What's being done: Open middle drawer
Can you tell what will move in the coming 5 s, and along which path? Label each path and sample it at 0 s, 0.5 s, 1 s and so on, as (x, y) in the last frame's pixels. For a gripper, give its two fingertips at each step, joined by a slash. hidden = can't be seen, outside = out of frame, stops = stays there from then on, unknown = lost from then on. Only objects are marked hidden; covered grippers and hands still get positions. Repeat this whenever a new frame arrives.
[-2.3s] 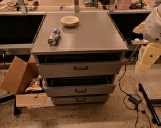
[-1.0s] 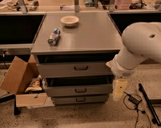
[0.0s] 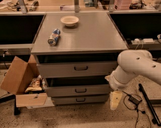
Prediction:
gray drawer with black handle: (80, 85) (80, 85) (80, 85) (80, 85) (80, 85) (80, 85) (80, 85) (80, 85) (80, 86) (80, 88) (80, 90)
robot gripper: (105, 78)/(113, 109) (105, 79)/(112, 108) (105, 81)/(111, 108) (104, 82)/(110, 106) (102, 83)/(110, 105) (101, 83)/(108, 104) (99, 82)/(107, 103) (98, 83)/(105, 102) (98, 84)/(103, 99) (98, 87)/(101, 97) (98, 91)/(100, 97)

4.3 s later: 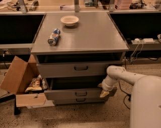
gray drawer with black handle: (80, 87) (80, 90) (80, 90) (80, 90) (80, 90) (80, 92) (80, 92) (80, 93) (80, 95) (80, 96) (80, 96)
robot gripper: (98, 86)/(101, 97) (98, 90)/(100, 97) (97, 89)/(103, 102) (97, 88)/(107, 109) (97, 92)/(108, 115) (97, 94)/(104, 114) (97, 95)/(101, 109) (97, 97)/(100, 106) (97, 100)/(100, 106) (98, 102)/(100, 107) (98, 102)/(100, 108)

